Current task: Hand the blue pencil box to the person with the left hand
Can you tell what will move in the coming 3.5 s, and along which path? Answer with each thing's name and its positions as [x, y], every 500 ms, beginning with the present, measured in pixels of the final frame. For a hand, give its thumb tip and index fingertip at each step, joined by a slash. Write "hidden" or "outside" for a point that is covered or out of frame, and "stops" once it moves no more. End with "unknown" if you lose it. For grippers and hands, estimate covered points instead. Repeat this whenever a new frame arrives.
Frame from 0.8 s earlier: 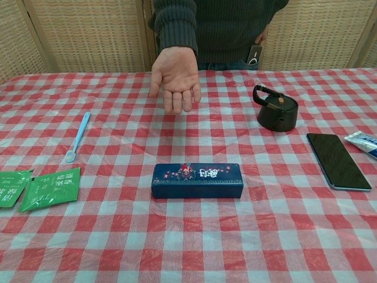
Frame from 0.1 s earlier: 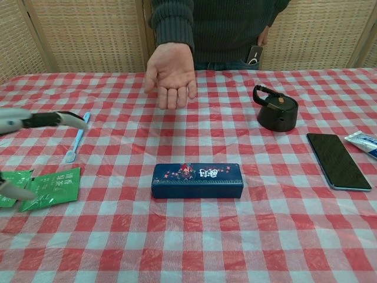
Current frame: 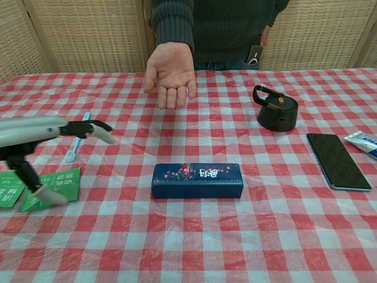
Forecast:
blue pencil box: [197, 180] [197, 180] [197, 180] [194, 178] [182, 137] [163, 83] [162, 72] [169, 80]
left robot hand: [67, 202]/[114, 142] [158, 200]/[189, 150] [198, 199]/[221, 154] [197, 193]/[210, 161] [185, 153]/[200, 121] [167, 97]/[179, 66] [167, 69]/[177, 17] [98, 37]/[113, 0]
person's outstretched hand: [147, 92]/[162, 108] [148, 93]/[163, 110] [152, 93]/[166, 109] [153, 94]/[168, 110] [153, 93]/[168, 108] [143, 88]/[157, 104] [140, 86]/[152, 102] [143, 86]/[155, 103]

